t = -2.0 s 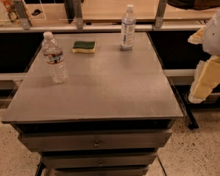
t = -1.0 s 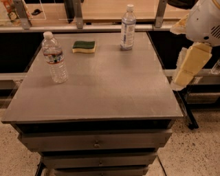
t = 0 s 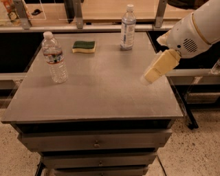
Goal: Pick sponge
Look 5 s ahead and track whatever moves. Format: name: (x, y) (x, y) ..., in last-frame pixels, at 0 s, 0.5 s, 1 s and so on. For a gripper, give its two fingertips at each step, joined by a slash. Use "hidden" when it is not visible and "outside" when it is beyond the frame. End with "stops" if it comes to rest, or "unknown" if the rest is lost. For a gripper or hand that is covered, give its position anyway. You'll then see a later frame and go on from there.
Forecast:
robot gripper with yellow fingers: (144, 82)/(158, 41) (134, 74)/(151, 33) (129, 70)/(145, 27) (123, 70)/(139, 27) (114, 74)/(129, 33) (106, 74)/(119, 37) (99, 74)/(112, 40) (96, 70)/(108, 39) (92, 68)/(103, 39) (88, 68)/(98, 39) (85, 65)/(96, 38)

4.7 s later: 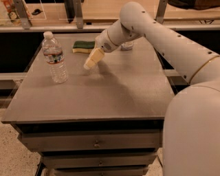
robot gripper with yellow fingers: (86, 67)/(96, 39) (85, 64)/(95, 37) (86, 60)/(96, 35) (87, 57)/(97, 33) (85, 56)/(94, 33) (81, 57)/(88, 35) (80, 51)/(84, 38) (81, 44)/(81, 41) (80, 42)/(79, 40) (81, 42)/(80, 40) (83, 47)/(84, 40)

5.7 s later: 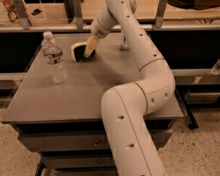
green and yellow sponge: (83, 52) (83, 51) (83, 49) (82, 47) (82, 45) (83, 44) (90, 39) (100, 33) (109, 27) (105, 34) (100, 51)
robot gripper with yellow fingers: (86, 56)/(91, 39) (87, 55)/(90, 33) (88, 52)/(89, 36) (89, 48)/(88, 41) (90, 46)/(90, 40) (91, 46)/(91, 40) (98, 41)/(99, 35) (108, 36)/(108, 30) (118, 31)/(118, 25) (114, 39)/(114, 33) (109, 55)/(109, 49)

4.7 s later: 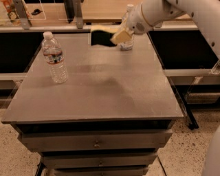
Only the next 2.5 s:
green and yellow sponge: (104, 36) (98, 59) (96, 67) (96, 69) (97, 76) (98, 79)
robot gripper with yellow fingers: (112, 41)/(112, 35) (107, 63)/(108, 56) (104, 71)/(106, 65) (104, 73)/(108, 62) (105, 80)/(113, 55) (106, 80)/(114, 51)

